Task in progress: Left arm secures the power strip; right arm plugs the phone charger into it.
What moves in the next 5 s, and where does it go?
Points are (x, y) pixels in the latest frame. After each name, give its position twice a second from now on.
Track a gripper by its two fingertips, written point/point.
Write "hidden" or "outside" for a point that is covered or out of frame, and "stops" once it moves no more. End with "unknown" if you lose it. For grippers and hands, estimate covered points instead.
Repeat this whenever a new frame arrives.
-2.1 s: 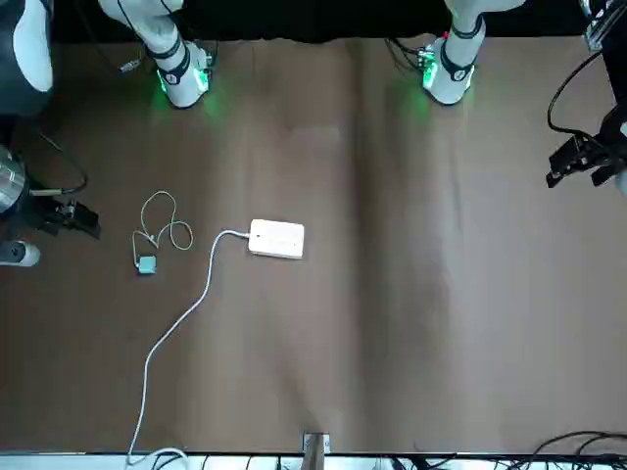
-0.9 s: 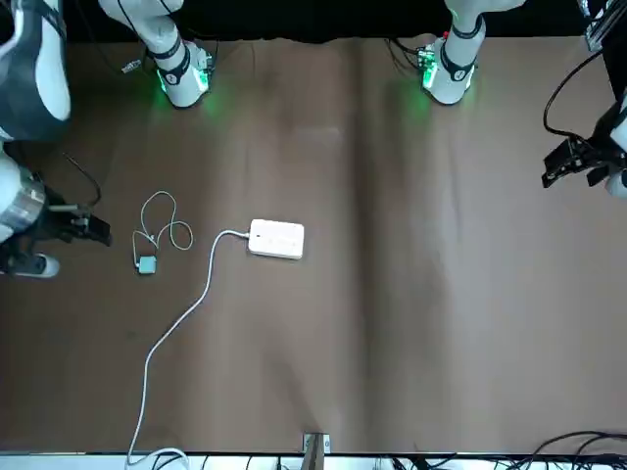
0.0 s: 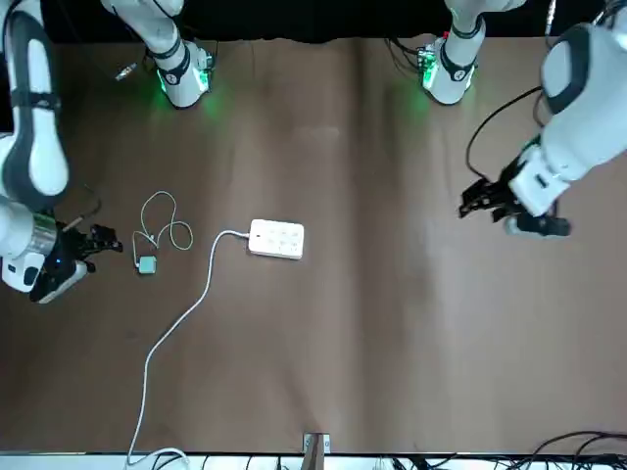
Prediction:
left gripper: (121, 251)/(122, 245) (99, 267)/(110, 234) (113, 276)/(120, 236) (128, 283)/(132, 239) (143, 280)/(147, 240) (148, 278)/(153, 242) (149, 277)/(155, 244) (150, 276)/(156, 246) (151, 275)/(157, 248) stops
right gripper: (460, 217)/(459, 210) (405, 234)/(404, 227) (371, 243)/(370, 236) (338, 251)/(338, 244) (308, 244)/(308, 238) (299, 246)/(298, 240) (294, 247)/(293, 241) stops

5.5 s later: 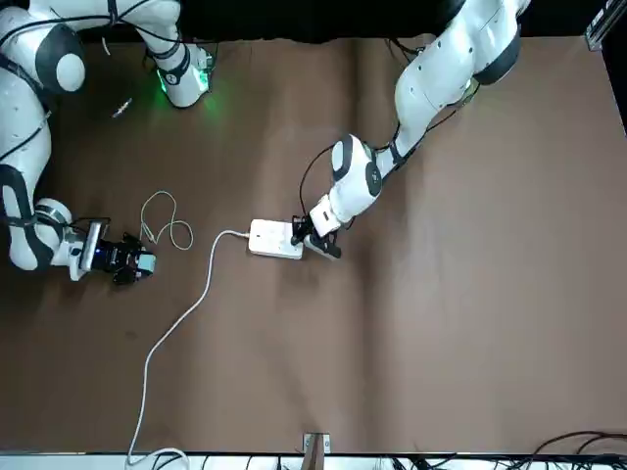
light teal phone charger with cable: (146, 262) (115, 264) (99, 265) (117, 259) (149, 249) (183, 238) (223, 219) (247, 205) (259, 199) (269, 197) (269, 210)
left gripper: (148, 273)/(152, 254) (115, 276)/(121, 254) (99, 277)/(104, 253) (117, 268)/(123, 249) (150, 255)/(156, 242) (186, 242)/(190, 232) (226, 222)/(230, 213) (248, 208)/(252, 200) (261, 203)/(265, 194) (270, 201)/(274, 193) (270, 214)/(274, 205)

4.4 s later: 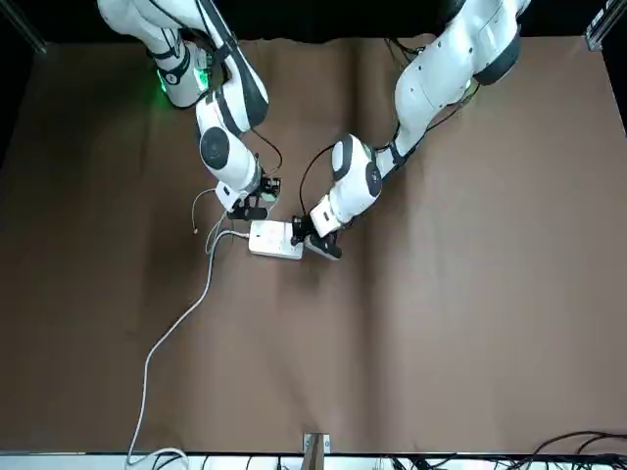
light teal phone charger with cable: (269, 195) (269, 208) (269, 217) (269, 224) (269, 227) stops
left gripper: (270, 199)/(274, 190) (270, 212)/(274, 203) (270, 221)/(274, 212) (270, 228)/(274, 219) (270, 231)/(274, 222) stops

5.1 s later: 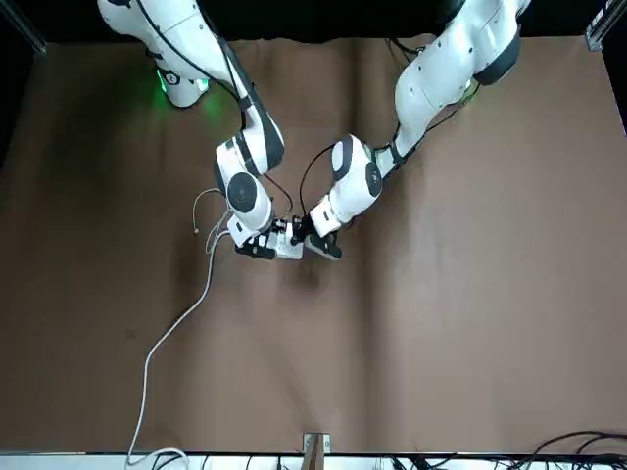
left gripper: (271, 236)/(275, 225) (274, 243)/(279, 232) (253, 255)/(256, 247) (187, 259)/(188, 251) (113, 237)/(114, 230) (75, 207)/(78, 199) (67, 188)/(71, 180) (75, 185)/(79, 177) stops
right gripper: (292, 245)/(292, 239) (292, 245)/(292, 239) (292, 245)/(292, 239) (293, 245)/(293, 239) (297, 245)/(297, 238) (314, 249)/(314, 242) (361, 257)/(360, 249) (423, 257)/(421, 249) (483, 244)/(480, 235) (526, 213)/(523, 204) (540, 193)/(537, 184)

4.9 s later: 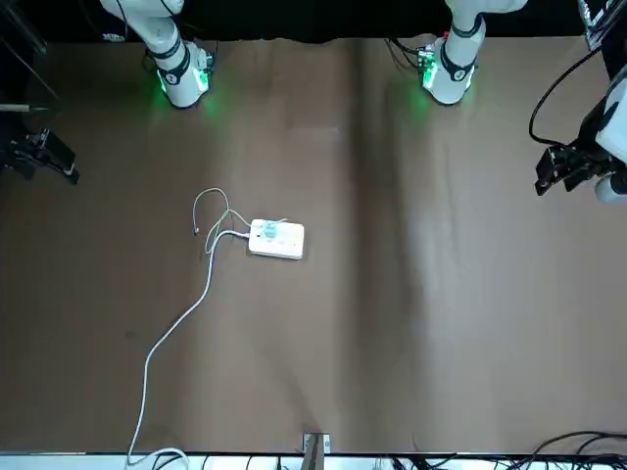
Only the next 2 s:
right gripper: (539, 194)/(536, 185) (545, 190)/(541, 181) (550, 187)/(547, 177) (556, 183)/(552, 174) (556, 185)/(552, 176)

